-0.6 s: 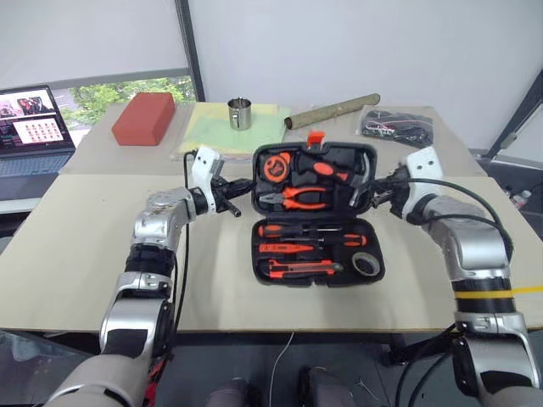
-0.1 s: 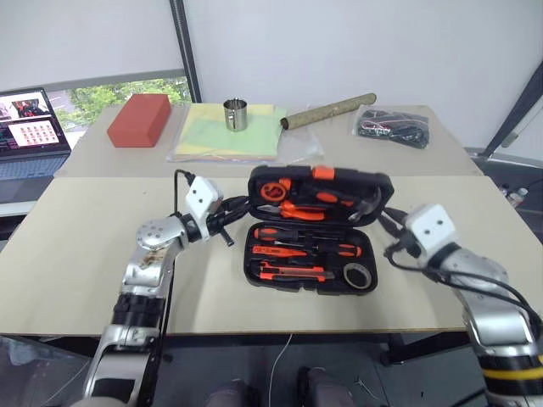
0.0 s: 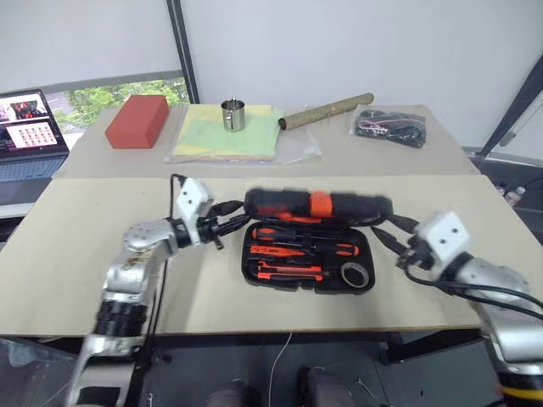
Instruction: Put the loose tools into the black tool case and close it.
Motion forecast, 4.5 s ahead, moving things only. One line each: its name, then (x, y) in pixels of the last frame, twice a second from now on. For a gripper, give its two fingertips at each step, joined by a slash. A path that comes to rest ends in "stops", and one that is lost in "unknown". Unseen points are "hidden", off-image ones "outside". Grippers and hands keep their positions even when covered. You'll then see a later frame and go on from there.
black tool case: (313, 240) (317, 248) (322, 257) (337, 255) (337, 255) (336, 255) (335, 254) (328, 251) stops
left gripper: (244, 203)/(251, 217) (259, 210)/(261, 219) (273, 216)/(271, 220) (287, 247)/(285, 250) (316, 241)/(315, 245) (322, 246)/(321, 250) (328, 247)/(326, 251) (313, 242)/(311, 251) (283, 234)/(282, 249) (253, 226)/(253, 247)
right gripper: (385, 215)/(371, 226) (369, 259)/(361, 267) (353, 304)/(350, 308) (376, 270)/(376, 273) (385, 262)/(384, 265) (379, 275)/(378, 278) (376, 275)/(375, 279) (382, 267)/(377, 275) (397, 262)/(386, 277) (411, 256)/(395, 278)

